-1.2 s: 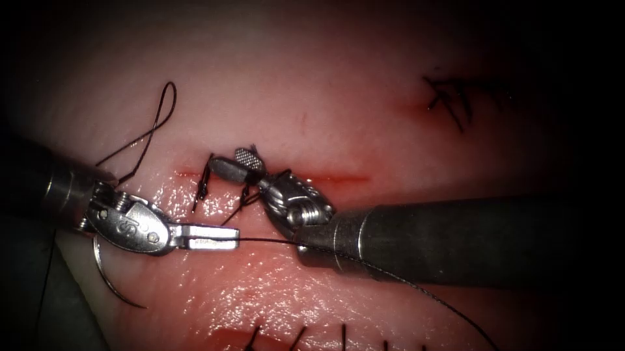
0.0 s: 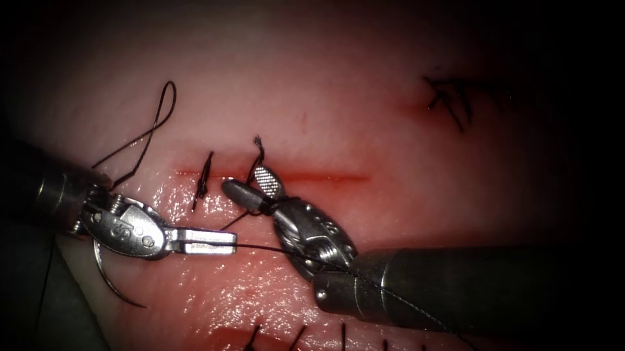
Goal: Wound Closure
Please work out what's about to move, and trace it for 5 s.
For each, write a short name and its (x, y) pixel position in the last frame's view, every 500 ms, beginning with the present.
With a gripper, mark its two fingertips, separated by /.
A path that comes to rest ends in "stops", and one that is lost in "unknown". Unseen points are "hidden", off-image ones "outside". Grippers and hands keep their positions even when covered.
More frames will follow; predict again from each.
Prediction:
black suture thread: (252, 218) (255, 215) (256, 214) (256, 213) (254, 209) (250, 200) (244, 187) (241, 173) (243, 162) (249, 155) (251, 152)
left gripper: (236, 239)/(235, 250) (241, 239)/(240, 250) (245, 241)/(244, 252) (249, 244)/(247, 254) (246, 237)/(245, 248) (239, 210)/(238, 221) (234, 158)/(233, 168) (244, 94)/(244, 104) (263, 33)/(262, 42) (280, 7)/(280, 15) (285, 0)/(285, 3)
right gripper: (224, 183)/(258, 168) (237, 168)/(274, 153) (238, 157)/(271, 144) (234, 146)/(264, 137) (248, 144)/(253, 140) (247, 151)/(253, 147) (248, 162)/(254, 158) (249, 171)/(255, 166) (246, 176)/(252, 172) (239, 188)/(244, 183) (230, 201)/(236, 194)

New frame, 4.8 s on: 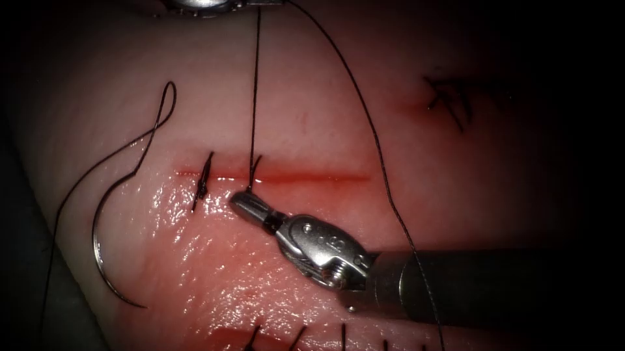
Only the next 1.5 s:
right gripper: (230, 200)/(236, 193) (228, 204)/(234, 196) (225, 208)/(230, 200) (223, 210)/(228, 201)

